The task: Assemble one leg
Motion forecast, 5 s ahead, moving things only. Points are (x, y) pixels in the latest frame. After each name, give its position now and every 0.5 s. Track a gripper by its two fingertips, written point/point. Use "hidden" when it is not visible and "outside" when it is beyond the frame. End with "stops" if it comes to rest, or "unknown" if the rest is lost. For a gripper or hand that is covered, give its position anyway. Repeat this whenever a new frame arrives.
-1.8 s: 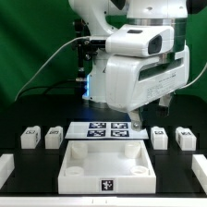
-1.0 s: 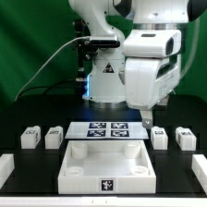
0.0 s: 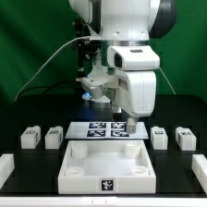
white square tabletop: (107, 165) (107, 165) (107, 165) (107, 167) (108, 168) (135, 176) (151, 179) (155, 180) stops
gripper: (127, 132)/(117, 122) (105, 152)/(103, 137) (110, 154)/(109, 144) (109, 149)/(109, 148) (109, 149)/(109, 148) (138, 155)/(137, 153) (153, 160)/(153, 158) (155, 159)/(154, 156) (156, 166)/(152, 150) (156, 168)/(151, 149) (154, 165)/(151, 146)

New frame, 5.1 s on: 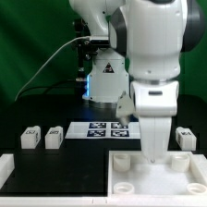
white table leg with tags: (186, 138) (186, 138) (186, 138) (186, 138) (186, 138) (186, 138) (186, 138) (186, 138) (188, 138) (187, 134) (185, 116)
gripper: (153, 159)/(152, 141) (161, 148)/(176, 133) (166, 138)/(193, 131) (176, 136)/(205, 133) (178, 128)/(205, 126) (179, 130)/(205, 128) (178, 135)/(205, 133) (181, 137)/(200, 135) (184, 137)/(197, 136) (183, 136)/(195, 134) (179, 109)/(192, 107)

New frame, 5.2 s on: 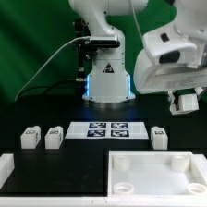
white table leg with tags: (184, 105) (177, 112) (175, 108) (179, 122) (193, 148) (197, 158) (198, 165) (198, 170) stops
gripper: (178, 104)/(192, 102) (169, 108)/(185, 106) (162, 101)/(179, 101) (170, 117)/(187, 115) (181, 144)/(198, 141) (186, 150)/(202, 147) (187, 161)/(204, 157) (187, 164)/(203, 161) (177, 169)/outside (176, 169)/outside (172, 136)/outside

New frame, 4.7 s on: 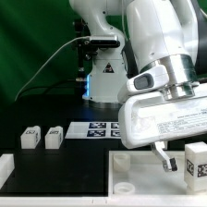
gripper: (175, 169)/outside (178, 130)/outside (185, 147)/outside (187, 165)/outside (195, 163)/outside (205, 160)/(205, 160) (193, 161)/(204, 157) (183, 161)/outside (180, 163)/outside (188, 160)/(205, 155) (185, 161)/(203, 156)

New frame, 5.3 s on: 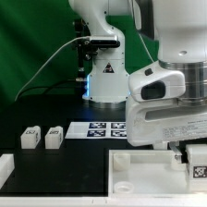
gripper: (188, 161)/outside (196, 160)/outside (198, 159)/outside (186, 159)/outside (183, 167)/outside (188, 167)/outside (189, 165)/outside (195, 162)/(205, 170) (200, 160)/outside (188, 162)/outside (177, 165)/outside

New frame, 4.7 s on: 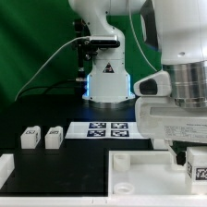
white square tabletop: (155, 180) (155, 180) (155, 180) (155, 180) (155, 180) (155, 180) (155, 180) (155, 180) (154, 179) (149, 175) (151, 176)
white table leg with tags: (199, 173) (198, 173) (198, 173) (198, 173) (198, 173) (199, 173) (198, 173) (197, 173) (197, 173) (186, 171) (190, 170)
gripper: (184, 164)/outside (178, 169)/outside (190, 165)/outside (188, 161)/(203, 168) (191, 158)/(197, 167) (195, 156)/outside (189, 159)/outside (185, 166)/outside (190, 165)/outside (175, 163)/(194, 169) (170, 161)/(184, 169)

